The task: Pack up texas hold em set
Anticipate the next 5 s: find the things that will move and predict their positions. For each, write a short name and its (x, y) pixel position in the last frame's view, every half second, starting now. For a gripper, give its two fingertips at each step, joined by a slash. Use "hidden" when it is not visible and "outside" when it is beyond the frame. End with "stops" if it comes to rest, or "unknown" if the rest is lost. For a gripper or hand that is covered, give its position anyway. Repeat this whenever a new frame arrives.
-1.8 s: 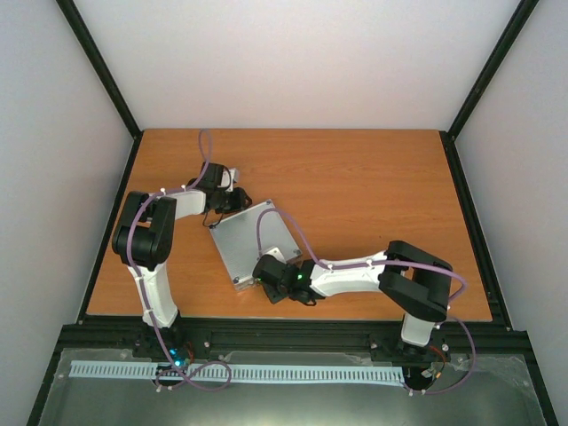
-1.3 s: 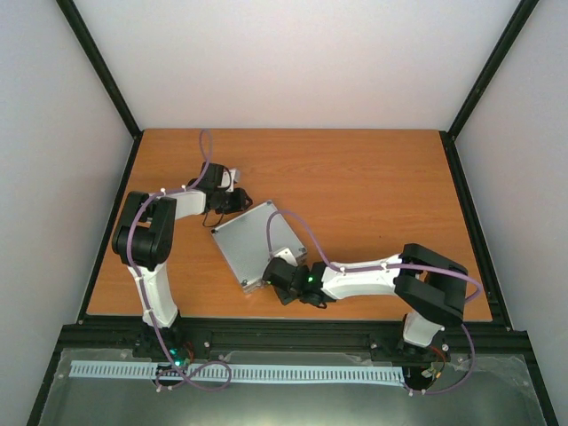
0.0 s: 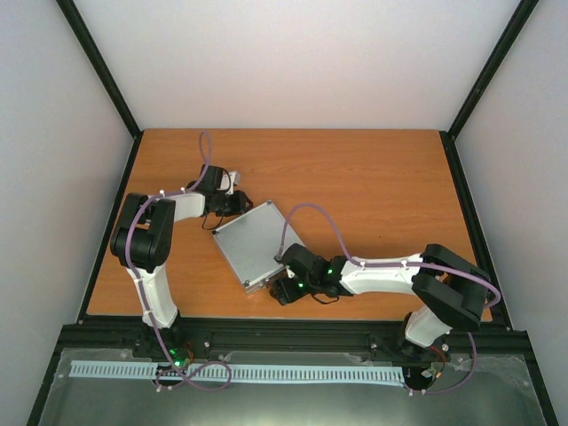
silver aluminum poker case: (258, 244) (258, 244) (257, 244) (266, 245) stops
robot's right gripper: (271, 292)/(290, 283) (275, 284)/(293, 275) (274, 284)/(282, 279) (285, 280)/(290, 277) (294, 280)/(299, 277) (296, 276)/(306, 270) (306, 273)/(316, 269) (304, 278)/(317, 272) (296, 279)/(307, 273) (293, 277)/(303, 271) (289, 278)/(300, 272)

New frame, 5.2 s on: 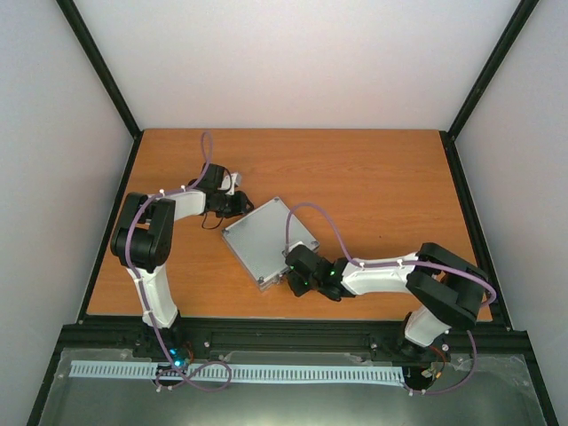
robot's left gripper: (246, 209)/(254, 208) (247, 209)/(254, 208) (247, 209)/(254, 208) (247, 209)/(254, 208) (247, 209)/(254, 208) (247, 210)/(254, 208) (247, 210)/(254, 209) (249, 210)/(256, 209) (252, 209)/(259, 208) (253, 192)/(259, 192) (267, 230)/(267, 230)

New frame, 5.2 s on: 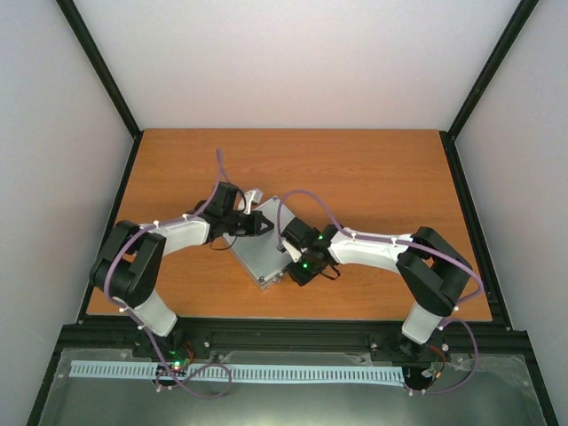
silver aluminum poker case: (269, 242) (271, 238) (273, 233) (275, 230) (277, 229) (279, 227) stops
robot's left gripper: (273, 227)/(273, 227) (279, 222)/(279, 222) (280, 217)/(280, 217) (283, 213)/(283, 213) (292, 223)/(292, 223) (298, 226)/(298, 226) (301, 225)/(301, 225) stops
robot's right gripper: (294, 278)/(299, 275) (297, 273)/(301, 270) (298, 266)/(302, 263) (300, 262)/(305, 259) (298, 260)/(305, 257) (301, 255)/(308, 251) (299, 243)/(317, 236) (299, 241)/(317, 235) (304, 245)/(323, 241) (317, 258)/(336, 254) (311, 260)/(327, 258)

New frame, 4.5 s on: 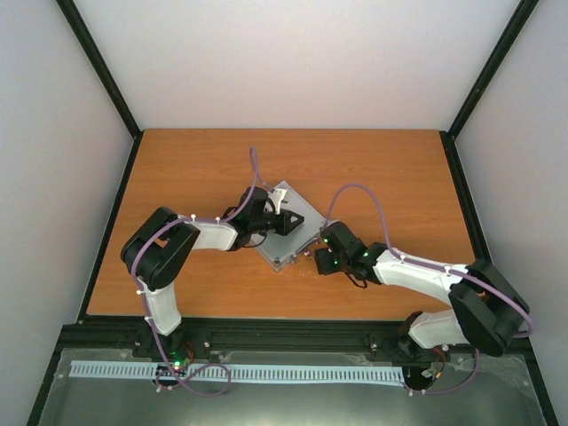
robot's right gripper: (316, 257)/(336, 253) (309, 260)/(326, 257) (303, 255)/(321, 252) (299, 255)/(314, 251) (298, 254)/(313, 250) (297, 253)/(311, 250) (295, 245)/(310, 246) (295, 246)/(311, 247) (297, 242)/(313, 240) (303, 249)/(315, 248) (312, 252)/(312, 252)

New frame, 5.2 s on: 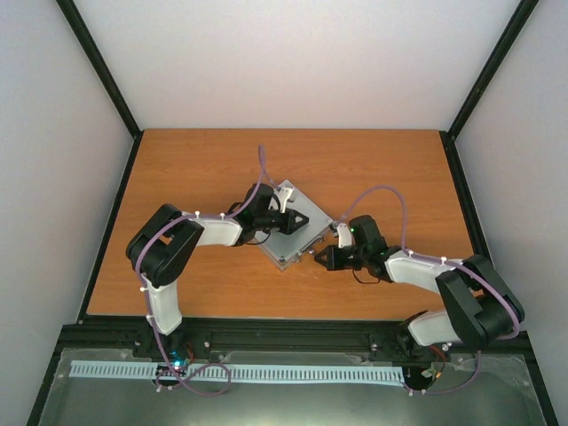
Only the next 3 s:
robot's left gripper: (307, 226)/(307, 226) (307, 226)/(307, 226) (307, 226)/(307, 226) (307, 226)/(307, 226) (307, 225)/(307, 225) (306, 221)/(315, 224) (286, 208)/(312, 215)
robot's right gripper: (315, 258)/(315, 258) (315, 261)/(315, 261) (314, 254)/(314, 254) (312, 251)/(312, 251) (311, 250)/(311, 250) (320, 241)/(336, 242) (333, 234)/(363, 236)

